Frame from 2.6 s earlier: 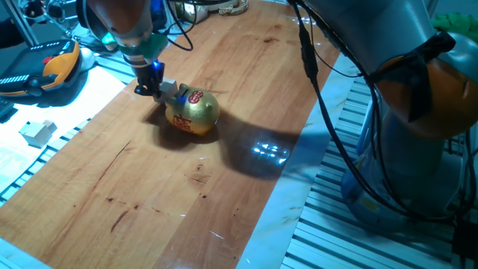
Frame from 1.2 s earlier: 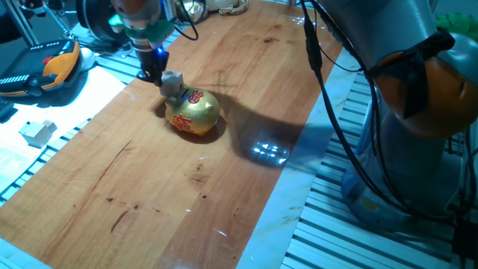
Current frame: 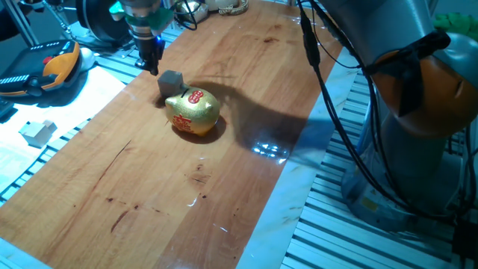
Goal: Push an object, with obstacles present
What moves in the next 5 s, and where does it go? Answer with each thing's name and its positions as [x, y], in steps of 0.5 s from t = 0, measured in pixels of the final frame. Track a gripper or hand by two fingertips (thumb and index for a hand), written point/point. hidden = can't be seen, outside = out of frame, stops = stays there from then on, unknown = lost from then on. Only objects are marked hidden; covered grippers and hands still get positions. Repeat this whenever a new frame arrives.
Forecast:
small gray cube: [170, 83] [170, 83] [170, 83] [172, 83] [177, 84] [183, 85] [189, 86] [196, 87] [203, 87] [207, 87] [210, 87]
human hand: [44, 4]/[40, 0] [44, 4]/[40, 0] [45, 4]/[40, 1] [47, 7]/[43, 2] [49, 9]/[43, 3] [49, 10]/[44, 3] [49, 12]/[44, 4] [53, 10]/[48, 3] [54, 9]/[50, 2] stops
gripper: [152, 72]/[152, 72] [152, 70]/[152, 70] [154, 72]/[154, 72] [157, 77]/[157, 77] [163, 80]/[163, 80] [170, 84]/[170, 84] [174, 83]/[174, 83] [180, 84]/[180, 84] [187, 84]/[187, 84] [193, 83]/[193, 83] [196, 82]/[196, 82]

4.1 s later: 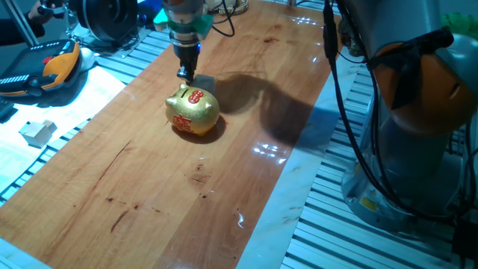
gripper: [188, 84]/[188, 84] [194, 83]/[194, 83] [197, 82]/[197, 82] [199, 80]/[199, 80] [200, 79]/[200, 79] [194, 75]/[194, 75] [178, 64]/[178, 64] [171, 56]/[171, 56] [171, 44]/[171, 44] stops

